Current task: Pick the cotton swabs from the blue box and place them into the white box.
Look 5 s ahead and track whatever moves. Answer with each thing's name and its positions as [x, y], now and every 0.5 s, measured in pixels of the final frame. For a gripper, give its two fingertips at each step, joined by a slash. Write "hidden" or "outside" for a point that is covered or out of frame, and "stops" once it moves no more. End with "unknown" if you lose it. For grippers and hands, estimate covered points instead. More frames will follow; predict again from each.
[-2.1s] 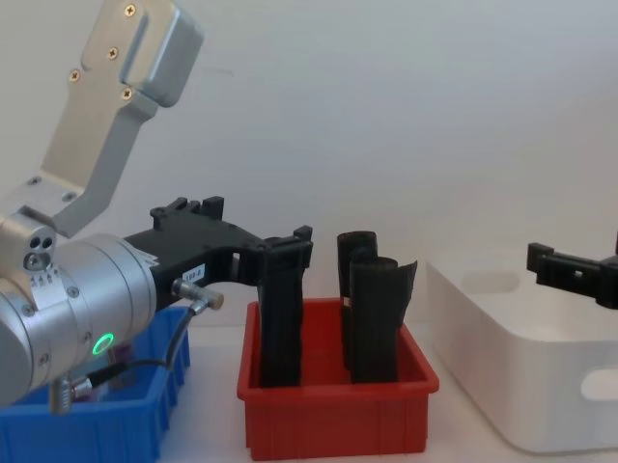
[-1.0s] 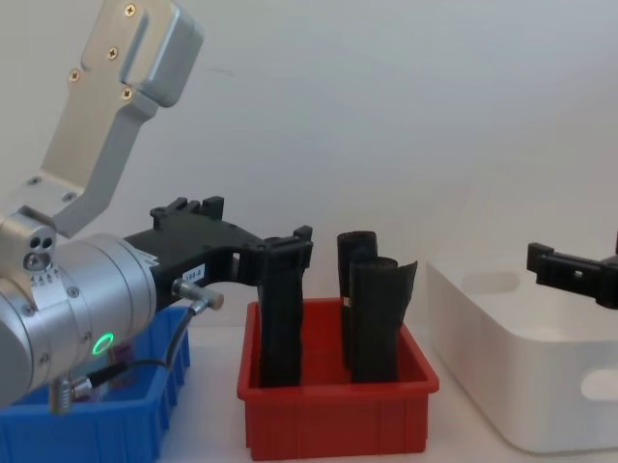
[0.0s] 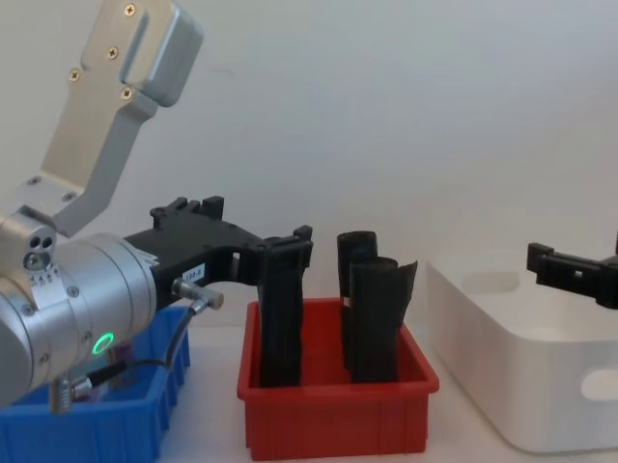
cotton swab jar with light blue lid: [81, 386] [81, 386] [81, 386] [81, 386] [81, 386] [81, 386] [79, 385] [80, 378] [107, 345] [149, 298] [191, 251]
left gripper: [305, 244]/[214, 211] [276, 244]/[185, 217] [209, 277]/[119, 258] [159, 303]/[71, 288] [135, 324]/[54, 313] [123, 348]/[52, 339] [112, 364]/[55, 358] [108, 364]/[59, 358] [135, 330]/[86, 324] [177, 279]/[129, 272] [219, 228]/[172, 221]

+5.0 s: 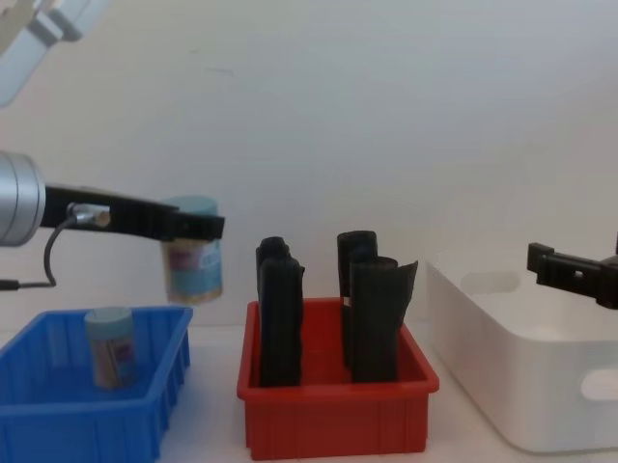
cotton swab jar with light blue lid: [191, 251] [229, 229] [267, 208] [298, 191] [302, 189] [302, 189] [302, 189] [301, 188] [298, 185] [304, 179] [335, 175]
left gripper: [219, 228]/[172, 221] [257, 204]/[210, 199] [296, 181]/[249, 177] [327, 162]/[281, 159] [330, 159]/[284, 157] [330, 159]/[284, 157] [330, 159]/[284, 157] [330, 159]/[283, 157] [330, 158]/[276, 155] [339, 160]/[253, 153] [339, 160]/[250, 152]
right gripper: [534, 258]/[616, 243] [517, 259]/[601, 242] [499, 260]/[584, 241] [468, 260]/[552, 237] [381, 257]/[460, 224] [340, 250]/[416, 219] [298, 242]/[372, 214] [268, 234]/[333, 211] [260, 226]/[309, 210] [265, 220]/[316, 205] [297, 214]/[349, 201]

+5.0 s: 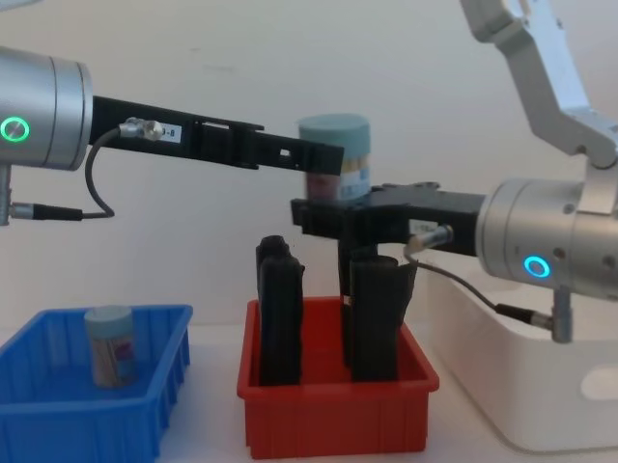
cotton swab jar with light blue lid: [335, 175] [447, 156] [515, 192] [584, 229] [592, 257] [584, 303] [591, 366] stops
left gripper: [339, 160]/[250, 152] [339, 160]/[250, 152] [339, 160]/[250, 152] [339, 160]/[250, 152] [339, 160]/[250, 152] [339, 160]/[250, 152] [339, 160]/[250, 152] [339, 160]/[250, 152] [339, 160]/[250, 152] [334, 188]/[259, 169] [325, 213]/[248, 186]
right gripper: [297, 214]/[349, 201] [406, 191]/[460, 184] [478, 224]/[526, 219] [550, 257]/[592, 253] [561, 284]/[608, 279] [544, 294]/[602, 286] [537, 294]/[604, 284] [542, 274]/[612, 264] [560, 230]/[616, 224] [558, 239]/[616, 231] [552, 249]/[616, 238]

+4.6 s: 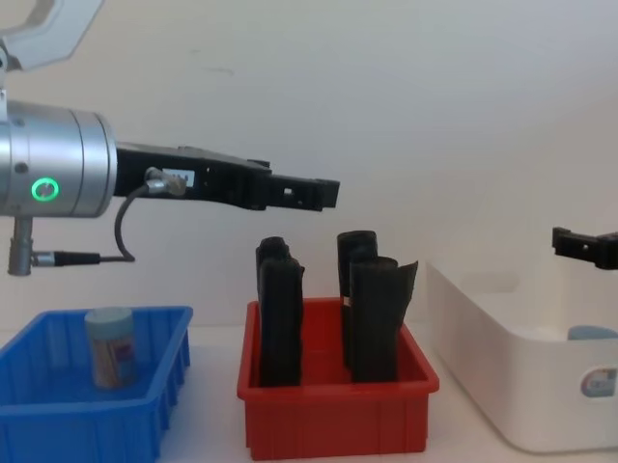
left gripper: [333, 194]/[261, 173] [324, 217]/[245, 190] [315, 234]/[232, 202] [310, 239]/[222, 207] [305, 244]/[214, 211] stops
right gripper: [558, 241]/[616, 232] [551, 251]/[616, 239] [544, 257]/[616, 243] [539, 258]/[616, 243] [534, 259]/[616, 243] [532, 261]/[616, 245] [501, 278]/[583, 259] [452, 286]/[524, 264] [396, 293]/[462, 269] [351, 299]/[411, 274] [335, 299]/[384, 278]

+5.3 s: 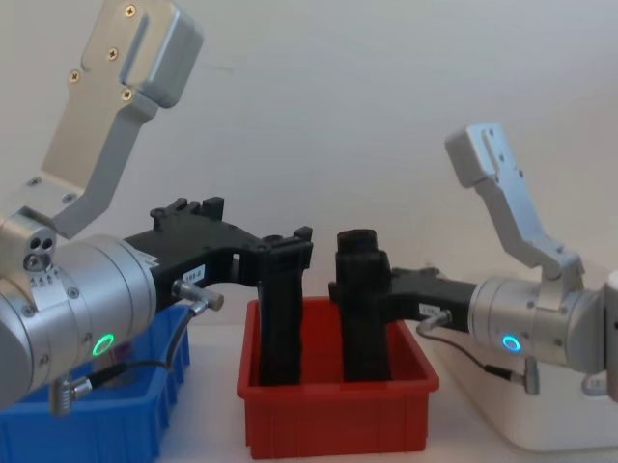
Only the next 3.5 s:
black roll of trash bags: [365, 334] [371, 267] [415, 190] [490, 174] [547, 204] [558, 259] [552, 318] [547, 365]
right gripper: [334, 292]/[377, 280] [345, 225]/[388, 213] [390, 143]/[438, 136] [463, 127]/[514, 122] [517, 157]/[568, 152] [526, 188]/[583, 180] [518, 204]/[585, 194] [512, 218]/[587, 205]

